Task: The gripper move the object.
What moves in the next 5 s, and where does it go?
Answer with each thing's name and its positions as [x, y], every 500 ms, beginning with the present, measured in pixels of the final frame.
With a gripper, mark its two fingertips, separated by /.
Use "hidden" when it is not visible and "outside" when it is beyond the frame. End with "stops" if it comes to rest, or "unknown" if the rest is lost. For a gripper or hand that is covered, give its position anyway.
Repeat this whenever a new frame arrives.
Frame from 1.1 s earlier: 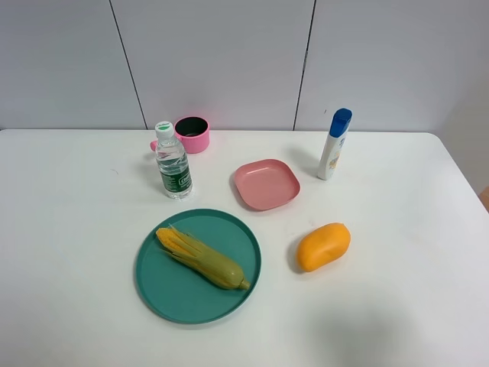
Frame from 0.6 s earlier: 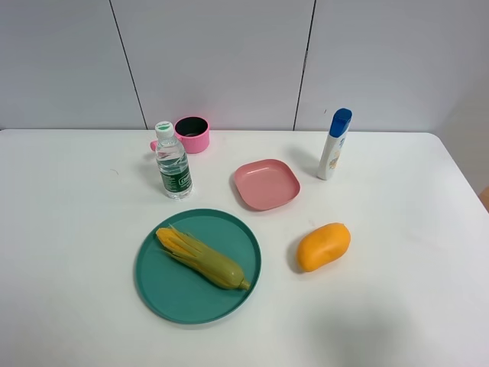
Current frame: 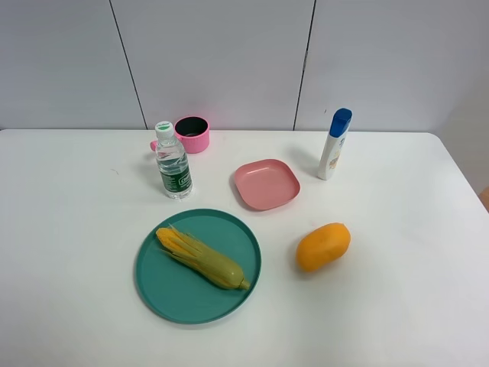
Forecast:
white shampoo bottle with blue cap: [334, 144] [334, 144] [334, 144] [334, 144] [334, 144] [334, 144] [334, 144] [334, 144] [319, 110] [217, 69] [103, 99]
black robot gripper: outside [464, 127]/[448, 94] [401, 159]/[394, 140] [367, 187]/[361, 164] [354, 179]/[352, 154] [343, 162]/[341, 138] [325, 157]/[325, 136] [316, 160]/[322, 139] [299, 129]/[307, 107] [188, 89]/[200, 65] [65, 122]/[82, 93]

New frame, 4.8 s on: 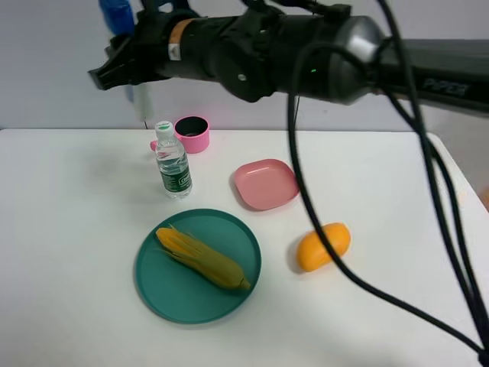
white shampoo bottle with blue cap: [128, 57] [75, 144] [87, 190] [91, 197] stops
black robot gripper: [92, 78]/[108, 52] [35, 171]/[53, 138] [57, 218]/[71, 187] [62, 226]/[75, 196] [59, 223]/[58, 204] outside outside outside outside outside outside

